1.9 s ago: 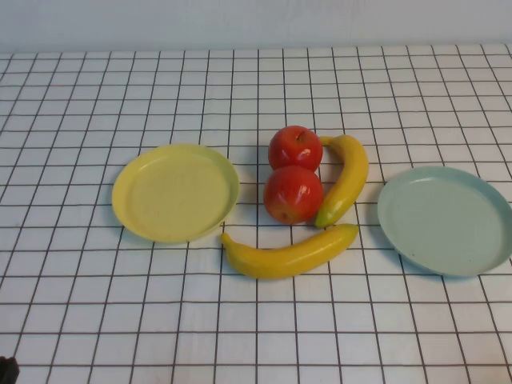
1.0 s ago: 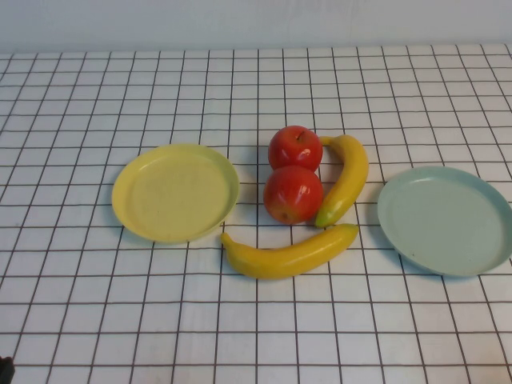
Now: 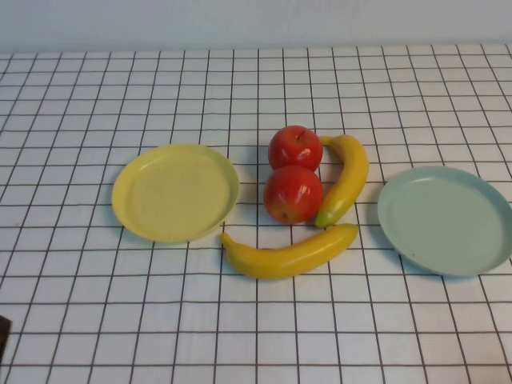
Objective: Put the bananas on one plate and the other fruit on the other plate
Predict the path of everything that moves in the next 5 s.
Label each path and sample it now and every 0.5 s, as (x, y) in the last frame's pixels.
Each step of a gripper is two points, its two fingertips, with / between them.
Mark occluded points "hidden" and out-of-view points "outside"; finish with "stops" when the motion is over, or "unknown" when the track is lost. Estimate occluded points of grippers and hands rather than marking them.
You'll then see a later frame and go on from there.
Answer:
larger red apple: (293, 194) (293, 194) (293, 194) (293, 194) (293, 194) (294, 196) (259, 138) (209, 149) (168, 177) (164, 186) (160, 195)
robot's left gripper: outside (40, 240)/(40, 240) (137, 160)/(184, 178) (252, 144)/(301, 168) (281, 167)/(324, 190) (281, 174)/(320, 196) (253, 108)/(295, 131) (145, 143)/(188, 158) (148, 166)/(187, 182) (130, 154)/(176, 171) (147, 97)/(198, 116)

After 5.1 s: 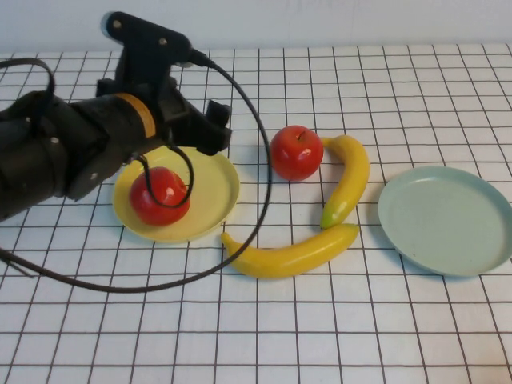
larger red apple: (159, 197) (165, 209) stops
smaller red apple: (295, 152) (295, 152) (295, 152) (294, 149) (296, 150) (293, 147) (255, 155) (207, 167) (191, 162) (174, 150) (165, 151)
robot's left gripper: (176, 93)/(227, 115) (284, 112)/(325, 139) (293, 127)/(329, 157) (277, 130)/(312, 158) (278, 137)/(313, 164) (276, 137)/(307, 162) (214, 100)/(252, 122) (172, 148)/(216, 166) (163, 104)/(209, 129) (138, 87)/(146, 90) (2, 144)/(3, 145)

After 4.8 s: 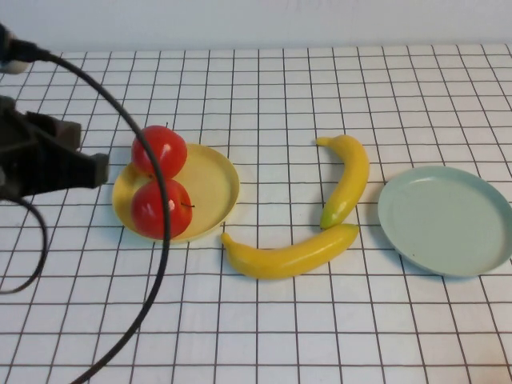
smaller red apple: (159, 153) (174, 149) (192, 152) (186, 150) (175, 150) (163, 152) (172, 150) stops
robot's left gripper: (68, 136)/(69, 136) outside outside outside outside stops
robot's right gripper: outside outside outside outside outside outside outside outside outside outside (378, 217)/(415, 212)

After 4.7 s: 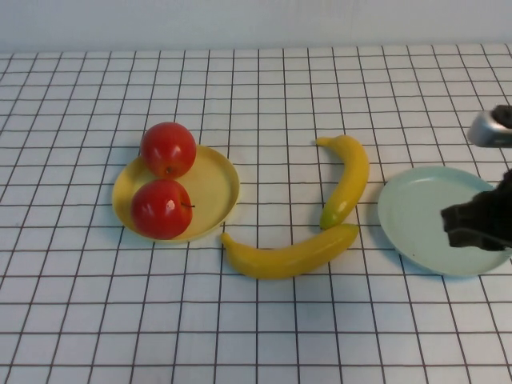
shorter yellow banana: (350, 178) (350, 178) (350, 178) (336, 164) (378, 160) (470, 187) (474, 195) (460, 200) (454, 201) (453, 198) (454, 196)
longer yellow banana: (289, 256) (289, 256) (289, 256) (291, 258) (291, 258) (291, 258) (291, 258) (291, 258) (299, 257) (342, 242) (400, 219)
robot's right gripper: (457, 237)/(460, 237) (357, 196)/(399, 188) (327, 197)/(365, 193) (331, 180)/(353, 179) (378, 191)/(404, 189) (464, 217)/(498, 221) (415, 198)/(456, 192) (302, 277)/(310, 238) (285, 285)/(290, 249) (302, 247)/(318, 231) (400, 217)/(425, 213)

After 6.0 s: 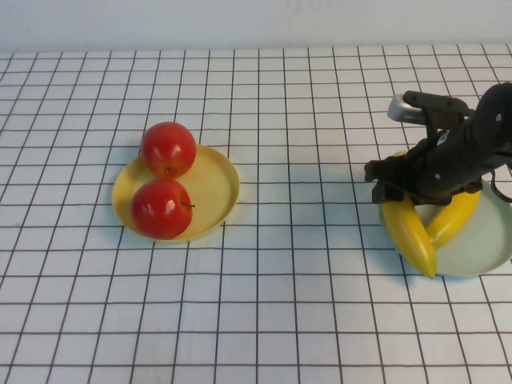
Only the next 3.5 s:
longer yellow banana: (404, 216) (418, 226) (423, 230) stops
robot's right gripper: (377, 197)/(400, 200) (392, 219)/(419, 221) (414, 140)/(434, 140) (496, 161)/(496, 160) outside outside outside outside

